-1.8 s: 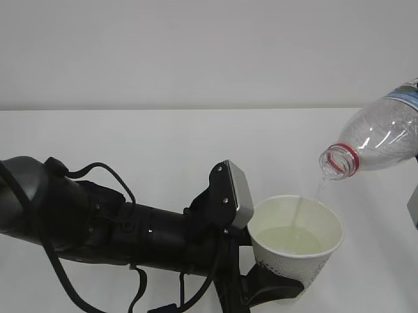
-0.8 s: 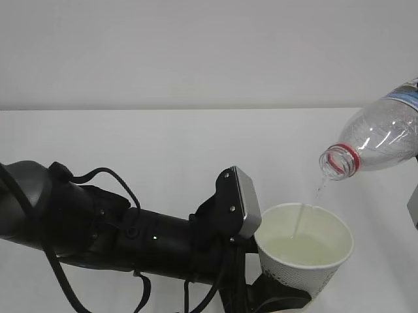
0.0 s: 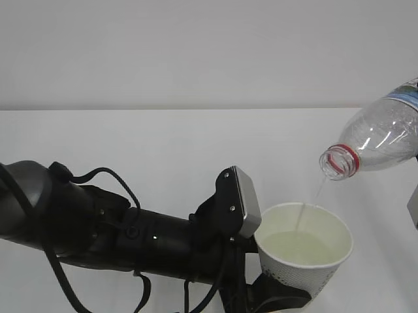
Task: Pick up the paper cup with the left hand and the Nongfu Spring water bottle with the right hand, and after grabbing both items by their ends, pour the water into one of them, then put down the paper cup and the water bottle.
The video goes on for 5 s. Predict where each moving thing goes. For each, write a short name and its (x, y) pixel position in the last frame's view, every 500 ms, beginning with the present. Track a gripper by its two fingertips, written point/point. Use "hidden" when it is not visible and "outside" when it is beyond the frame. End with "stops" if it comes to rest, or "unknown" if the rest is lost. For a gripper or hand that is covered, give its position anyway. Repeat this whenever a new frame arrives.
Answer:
white paper cup: (302, 255) (301, 251) (300, 250) (299, 242) (297, 233) (294, 226) (294, 225) (294, 223) (294, 220) (293, 217) (292, 214)
clear water bottle with red label: (400, 123) (401, 120) (404, 116) (410, 102) (414, 95) (414, 102) (411, 117) (410, 130) (409, 141) (407, 152) (398, 146)
robot's left gripper: (290, 254)/(305, 296) (290, 250)/(305, 291) (288, 249)/(302, 290) (285, 236)/(302, 275) (284, 231)/(301, 268) (282, 226)/(301, 261) (282, 226)/(301, 261) (284, 224)/(302, 260) (282, 217)/(301, 253) (281, 216)/(300, 251) (279, 211)/(299, 245)
robot's right gripper: (407, 125)/outside (406, 125)/outside (403, 125)/outside (400, 122)/outside (398, 117)/outside (398, 115)/outside (396, 124)/outside outside (409, 151)/outside (393, 161)/outside (380, 160)/(410, 161)

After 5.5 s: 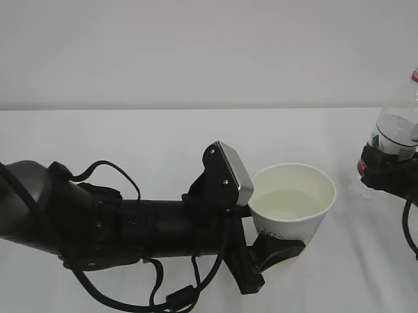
clear water bottle with red label: (390, 140) (386, 130) (383, 130) (381, 130) (379, 130) (378, 131) (376, 131) (372, 134) (366, 135) (364, 135) (362, 136)
robot's right gripper: (368, 155)/(396, 156) (362, 146)/(389, 147) (359, 148)/(385, 149) (359, 148)/(385, 149) (356, 148)/(387, 149) (351, 149)/(383, 149) (350, 149)/(382, 148) (347, 149)/(381, 148) (340, 152)/(375, 149) (336, 156)/(372, 152) (338, 170)/(375, 166)

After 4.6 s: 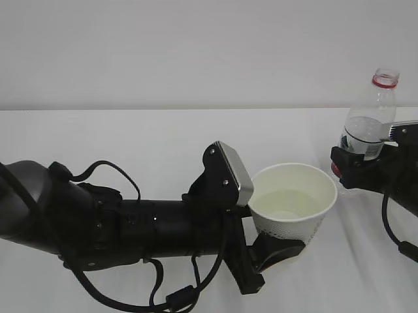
white paper cup: (291, 211) (291, 211) (291, 211) (287, 204) (271, 178) (239, 156) (214, 152) (146, 159) (103, 171) (88, 160) (87, 150)
robot's left gripper: (280, 211)/(299, 245) (280, 211)/(299, 245) (280, 211)/(299, 245) (277, 206)/(298, 238) (264, 183)/(289, 206) (230, 159)/(252, 176) (210, 160)/(232, 175) (142, 168)/(165, 176) (95, 180)/(121, 186) (72, 179)/(100, 180) (83, 159)/(111, 160)
robot's right gripper: (336, 156)/(372, 152) (340, 180)/(377, 176) (358, 194)/(399, 189) (385, 170)/outside (389, 164)/outside stops

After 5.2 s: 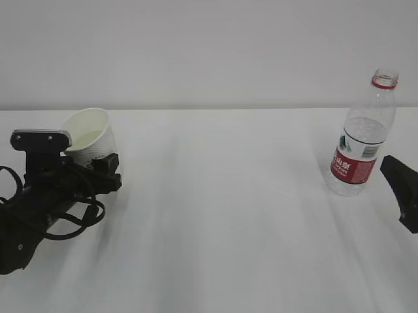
white paper cup: (91, 146) (95, 150) (98, 153) (100, 154) stops
robot's left gripper: (88, 158)/(115, 158) (92, 164)/(119, 164) (92, 164)/(119, 164) (89, 163)/(123, 164) (94, 161)/(129, 163) (93, 164)/(127, 167) (89, 176)/(126, 181) (85, 170)/(122, 174) (78, 180)/(115, 185) (67, 184)/(102, 188) (68, 170)/(101, 175)
robot's right gripper: (388, 165)/outside (388, 165)/outside (388, 165)/outside (388, 165)/outside (384, 173)/outside (384, 173)/outside (384, 173)/outside (384, 173)/outside (381, 174)/outside (380, 174)/outside (380, 165)/outside

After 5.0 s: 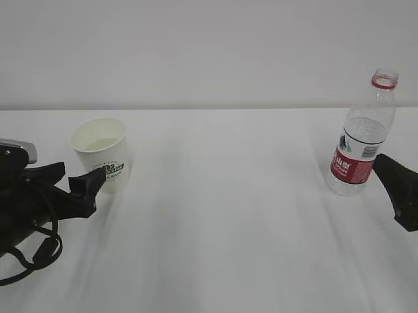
robot's left gripper: (67, 168)/(101, 173) (58, 145)/(93, 148) (35, 107)/(73, 108) (19, 58)/(58, 55) (5, 39)/(43, 33) outside outside outside outside stops
robot's right gripper: (380, 165)/outside (392, 146)/outside (404, 95)/outside outside outside outside stops

